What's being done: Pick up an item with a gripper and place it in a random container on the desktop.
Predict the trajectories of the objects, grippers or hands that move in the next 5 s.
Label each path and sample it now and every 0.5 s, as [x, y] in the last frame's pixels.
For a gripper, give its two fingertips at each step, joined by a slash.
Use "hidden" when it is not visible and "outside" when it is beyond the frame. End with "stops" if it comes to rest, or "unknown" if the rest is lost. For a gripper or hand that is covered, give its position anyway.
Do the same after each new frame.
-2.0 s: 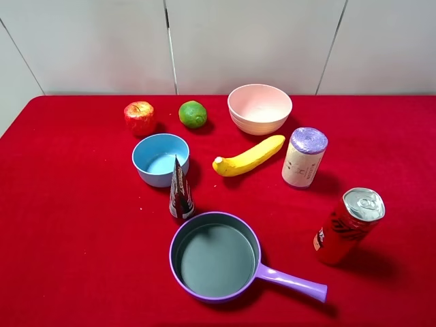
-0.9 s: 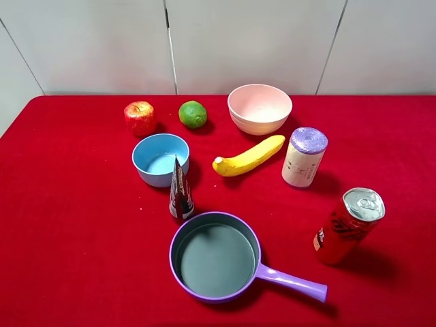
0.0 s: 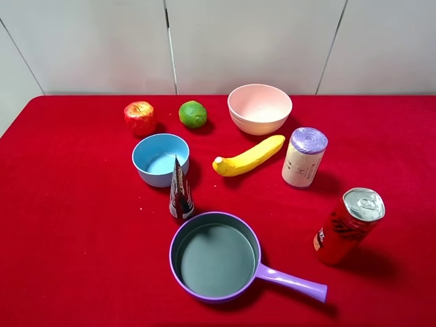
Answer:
black robot gripper: outside outside [382, 133]/[433, 95] [335, 137]/[382, 102] [257, 144]/[296, 113] [210, 146]/[257, 120] [191, 146]/[251, 125] [187, 150]/[247, 132] [167, 160]/[227, 139] [153, 171]/[212, 147] [161, 189]/[215, 163]

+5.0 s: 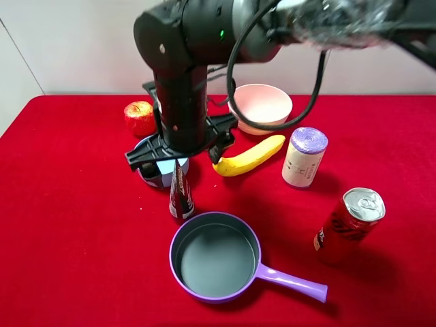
black squeeze tube: [181, 193] [181, 193] [181, 193] [183, 193] [183, 194] [176, 186] [168, 165] [178, 137] [209, 106] [249, 73] [278, 53]
black robot gripper: [161, 189]/[215, 163] [163, 202]/[214, 178] [168, 206]/[208, 188] [177, 205]/[196, 194] [177, 206]/[193, 197] [169, 197]/[186, 188] [162, 173]/[179, 166] [172, 143]/[187, 136] [203, 108]/[218, 104] [244, 74]/[259, 71] [274, 52]/[287, 51]

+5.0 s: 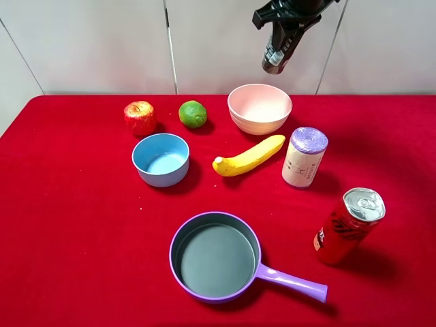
black squeeze tube: [280, 51] [273, 70] [266, 90] [262, 98] stops
black robot gripper: [276, 50]/[290, 50] [269, 70]/[282, 69] [262, 90]/[275, 88] [258, 99]/[271, 97] [260, 98]/[272, 97] [261, 99]/[273, 98] [254, 104]/[282, 95] [249, 104]/[286, 94] [247, 86]/[285, 74] [249, 66]/[293, 52] [279, 84]/[327, 65]

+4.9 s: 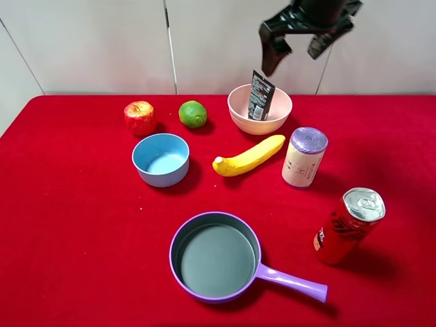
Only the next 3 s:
black robot gripper: [267, 76]/[313, 59] [319, 110]/[372, 86] [381, 157]/[424, 131] [424, 192]/[435, 165] outside outside outside

